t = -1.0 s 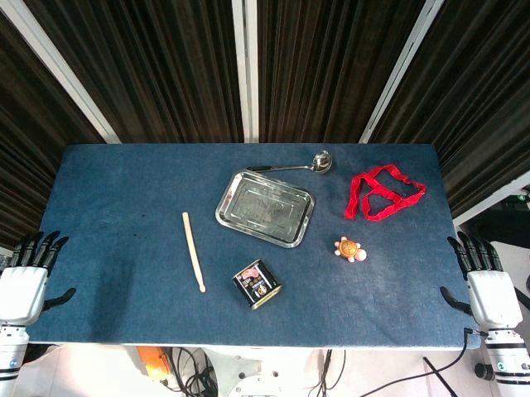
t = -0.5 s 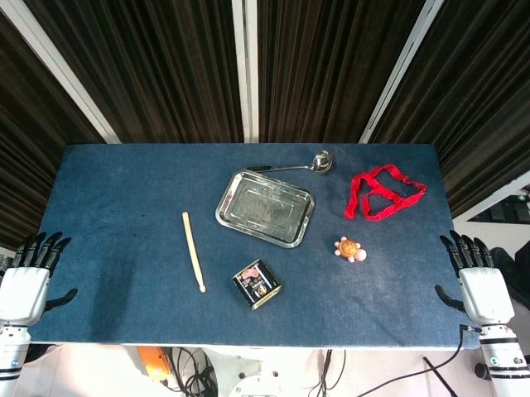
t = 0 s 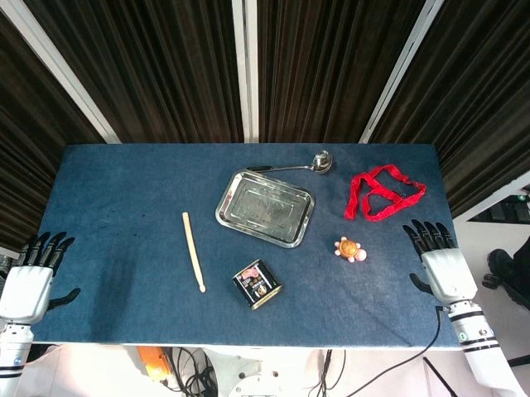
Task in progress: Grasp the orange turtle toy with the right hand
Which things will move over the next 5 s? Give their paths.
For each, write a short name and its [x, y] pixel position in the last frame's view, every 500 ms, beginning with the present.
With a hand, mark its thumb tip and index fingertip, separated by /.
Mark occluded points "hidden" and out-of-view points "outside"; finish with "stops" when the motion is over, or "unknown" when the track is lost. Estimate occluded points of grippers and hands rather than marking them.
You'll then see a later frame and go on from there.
right robot hand: [411, 275]/[403, 226] [376, 261]/[363, 220] [362, 259]/[350, 223] [355, 260]/[344, 230] [352, 258]/[343, 236] [353, 261]/[345, 240] [352, 265]/[344, 243] [352, 266]/[344, 246] [354, 266]/[344, 241] [354, 261]/[344, 240] [346, 260]/[339, 246]

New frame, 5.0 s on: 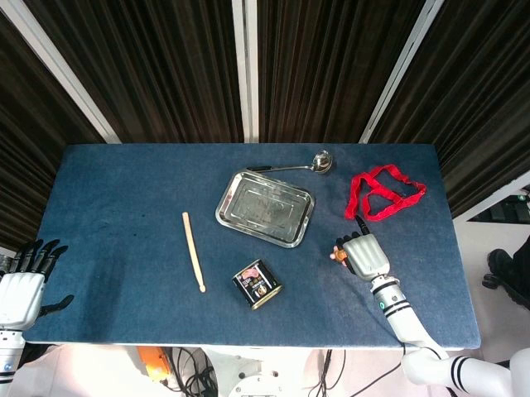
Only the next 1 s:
right robot hand: [346, 260]/[339, 246] [369, 268]/[364, 234] [392, 275]/[388, 222]

